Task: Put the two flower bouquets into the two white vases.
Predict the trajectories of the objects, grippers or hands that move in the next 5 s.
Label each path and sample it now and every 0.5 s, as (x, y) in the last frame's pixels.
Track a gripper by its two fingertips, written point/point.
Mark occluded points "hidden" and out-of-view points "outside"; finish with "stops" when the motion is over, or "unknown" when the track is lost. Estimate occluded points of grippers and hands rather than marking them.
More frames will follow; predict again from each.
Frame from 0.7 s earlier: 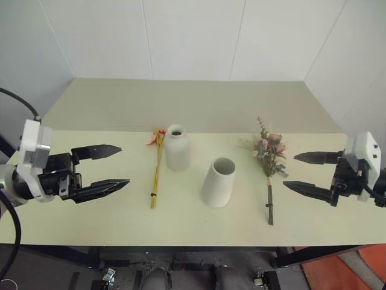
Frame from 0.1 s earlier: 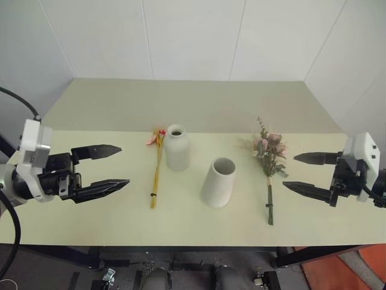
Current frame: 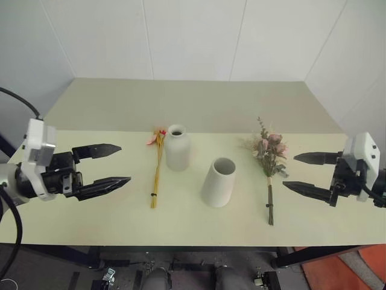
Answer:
yellow wheat bouquet with red flowers: (157, 164) (157, 164) (157, 164) (136, 130) (140, 80) (172, 42) (183, 54) (183, 72) (183, 87) stops
left gripper: (122, 148)/(131, 178) (142, 163)/(149, 177) (157, 176)/(160, 178) (133, 148)/(136, 150) (139, 102)/(141, 105) (174, 66)/(177, 69) (182, 82)/(186, 84) (173, 97)/(185, 102) (156, 112)/(175, 122) (148, 125)/(161, 144) (159, 134)/(165, 160)
right gripper: (293, 158)/(282, 182) (289, 153)/(279, 180) (286, 149)/(276, 178) (286, 149)/(275, 178) (285, 149)/(274, 178) (284, 150)/(273, 179) (284, 151)/(273, 180) (284, 150)/(273, 179) (285, 149)/(273, 178) (282, 154)/(270, 179) (271, 167)/(262, 181)

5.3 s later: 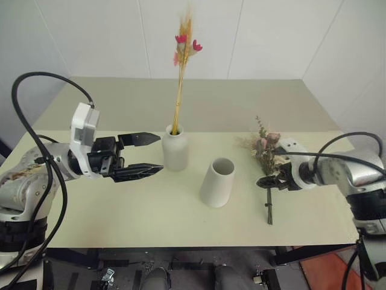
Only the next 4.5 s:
yellow wheat bouquet with red flowers: (180, 85) (177, 85) (177, 85) (177, 85) (178, 85) (179, 85) (181, 86) (182, 89) (183, 91) (185, 92)
pink rose bouquet: (267, 166) (263, 163) (262, 103) (258, 58) (237, 80) (228, 109) (222, 124) stops
left gripper: (161, 138)/(164, 167) (160, 140)/(163, 169) (160, 138)/(163, 167) (160, 137)/(163, 166) (161, 137)/(163, 166) (161, 135)/(164, 162) (157, 127)/(164, 148) (155, 124)/(162, 144) (154, 121)/(160, 140) (141, 126)/(148, 145)
right gripper: (261, 179)/(256, 183) (265, 170)/(263, 172) (255, 122)/(252, 124) (242, 83)/(239, 85) (226, 109)/(222, 111) (229, 140)/(220, 148) (247, 152)/(236, 172) (253, 153)/(242, 173) (259, 154)/(247, 174) (262, 155)/(251, 175)

